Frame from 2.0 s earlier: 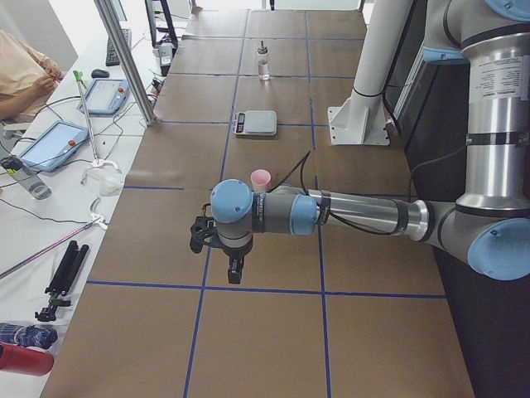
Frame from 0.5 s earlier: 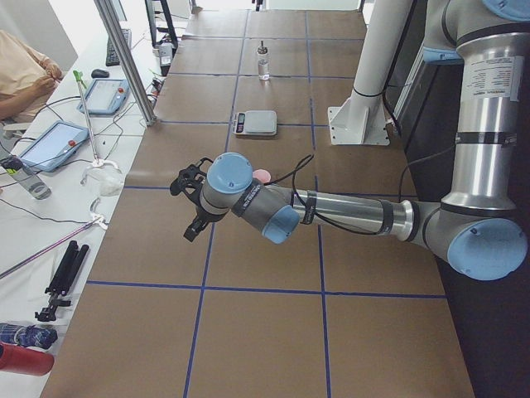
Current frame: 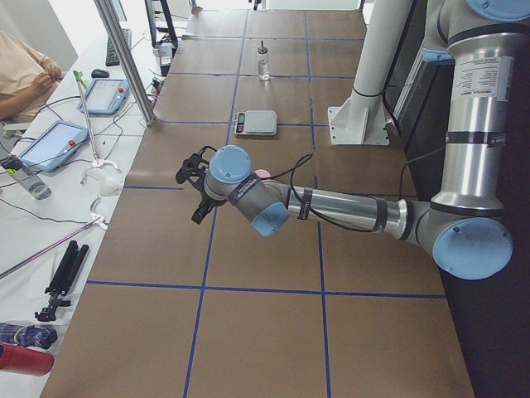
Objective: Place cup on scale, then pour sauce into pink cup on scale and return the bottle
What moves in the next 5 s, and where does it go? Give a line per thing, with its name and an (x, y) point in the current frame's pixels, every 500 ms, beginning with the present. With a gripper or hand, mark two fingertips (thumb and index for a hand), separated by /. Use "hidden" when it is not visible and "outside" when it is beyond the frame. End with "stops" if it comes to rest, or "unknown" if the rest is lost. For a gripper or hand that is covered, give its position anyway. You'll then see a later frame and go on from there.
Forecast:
pink cup: (261, 182) hidden hidden hidden (261, 180) (259, 172) (258, 165) (258, 145) (262, 112) stops
left gripper: (195, 223)/(198, 218) (217, 206)/(219, 202) (232, 197)/(235, 193) (245, 192)/(248, 188) (253, 186)/(256, 182) (255, 179)/(257, 174) (256, 171)/(258, 165) (259, 149)/(261, 144) (262, 114)/(263, 109) stops

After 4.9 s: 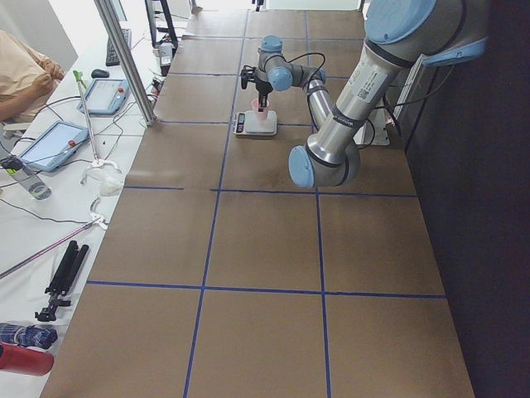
left gripper: (261, 112)/(262, 107) (260, 113)/(261, 108) (258, 116)/(259, 110) (242, 128)/(242, 121) (225, 140)/(225, 133) (198, 198)/(192, 192) (174, 269)/(165, 263) (180, 295)/(176, 288) stops
right gripper: (258, 12)/(258, 8) (258, 12)/(258, 8) (257, 12)/(257, 8) (257, 12)/(256, 9) (256, 13)/(255, 10) (261, 23)/(259, 18) (267, 37)/(265, 28) (273, 44)/(270, 34) (274, 56)/(271, 45) (272, 63)/(270, 52) (270, 69)/(268, 58)
person's left-side hand: (51, 74)/(55, 77) (51, 75)/(56, 78) (51, 75)/(56, 78) (43, 66)/(47, 69) (34, 58)/(39, 60) (31, 55)/(36, 58) (30, 55)/(36, 58) (32, 56)/(37, 58) (36, 61)/(41, 65) stops
person's right-side hand: (56, 75)/(61, 80) (56, 75)/(61, 80) (55, 75)/(60, 79) (47, 67)/(47, 67) (38, 59)/(35, 56) (34, 57)/(29, 52) (34, 57)/(29, 53) (36, 57)/(31, 52) (37, 61)/(33, 55) stops

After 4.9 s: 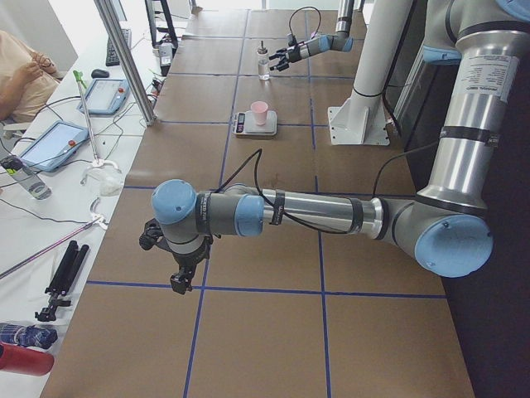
left gripper: (180, 294)/(176, 288) (180, 294)/(176, 288) (180, 294)/(176, 288) (182, 294)/(177, 288) (182, 293)/(178, 287) (183, 293)/(179, 286) (183, 293)/(179, 286) (184, 293)/(179, 287) (185, 295)/(180, 288) (186, 296)/(181, 289) (193, 296)/(189, 290)
right gripper: (270, 69)/(268, 58) (267, 68)/(266, 57) (265, 67)/(264, 56) (263, 66)/(262, 54) (261, 66)/(260, 53) (260, 66)/(259, 52) (259, 65)/(258, 52) (258, 65)/(258, 52) (256, 64)/(256, 52) stops
person's right-side hand: (39, 61)/(34, 56) (40, 63)/(37, 59) (41, 65)/(41, 64) (42, 66)/(45, 72) (43, 67)/(47, 72) (44, 67)/(49, 72) (45, 66)/(49, 71) (45, 66)/(49, 71) (44, 66)/(48, 72) stops

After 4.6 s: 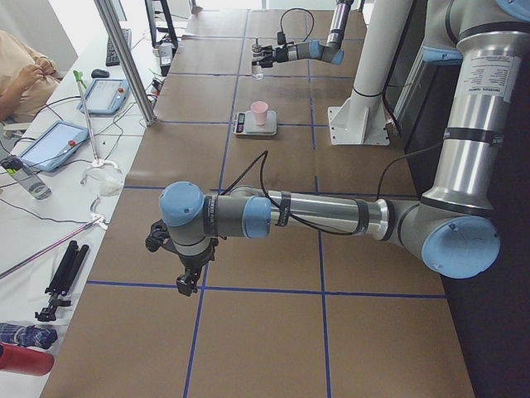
clear glass sauce bottle: (258, 62) (257, 64) (256, 66) (256, 68) (255, 73) (253, 77) (254, 80) (257, 80) stops
left gripper: (186, 296)/(181, 289) (196, 297)/(192, 290) (206, 297)/(203, 290) (216, 298)/(214, 291) stops
right gripper: (253, 64)/(253, 52) (252, 67)/(252, 54) (251, 69)/(252, 56) (251, 72)/(252, 57) (251, 78)/(251, 63) (250, 84)/(250, 69) (252, 88)/(250, 73) (255, 89)/(253, 74) stops

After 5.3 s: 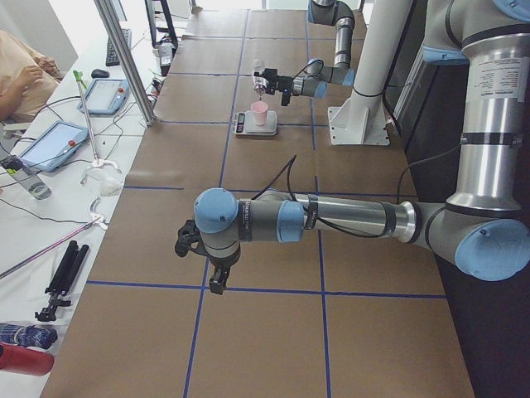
clear glass sauce bottle: (259, 78) (259, 78) (259, 78) (260, 77) (261, 77) (262, 73) (264, 69) (266, 68) (267, 69) (267, 70) (263, 63)
right gripper: (257, 87)/(254, 75) (257, 87)/(254, 75) (257, 87)/(255, 74) (256, 85)/(256, 72) (256, 83)/(258, 70) (258, 78)/(259, 65) (260, 71)/(261, 59) (262, 69)/(261, 58) (262, 70)/(261, 59) (263, 71)/(262, 61) (259, 65)/(259, 54)
person's right-side hand: (43, 66)/(45, 70) (44, 65)/(43, 68) (44, 65)/(43, 68) (43, 65)/(44, 68) (43, 65)/(45, 69) (41, 64)/(40, 67) (39, 64)/(31, 63) stops

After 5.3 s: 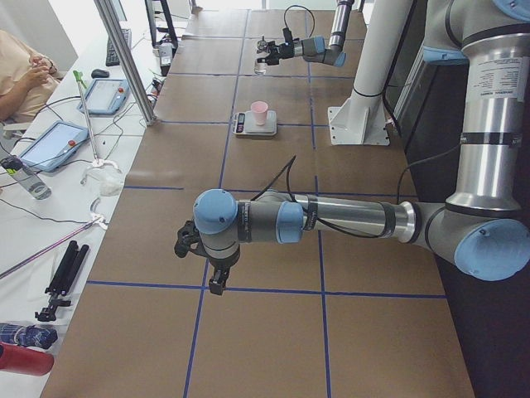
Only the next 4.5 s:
right gripper: (257, 61)/(257, 49) (257, 62)/(257, 50) (257, 65)/(258, 53) (257, 66)/(258, 55) (257, 67)/(258, 55) (257, 68)/(257, 55) (258, 68)/(255, 55) (258, 65)/(256, 52) (258, 61)/(257, 49) (258, 48)/(259, 36)
person's right-side hand: (40, 63)/(32, 61) (41, 65)/(35, 64) (41, 65)/(35, 65) (41, 65)/(35, 65) (41, 65)/(35, 65) (41, 65)/(35, 64) (41, 64)/(35, 63) (42, 64)/(35, 64) (42, 65)/(36, 65) (43, 66)/(42, 68)

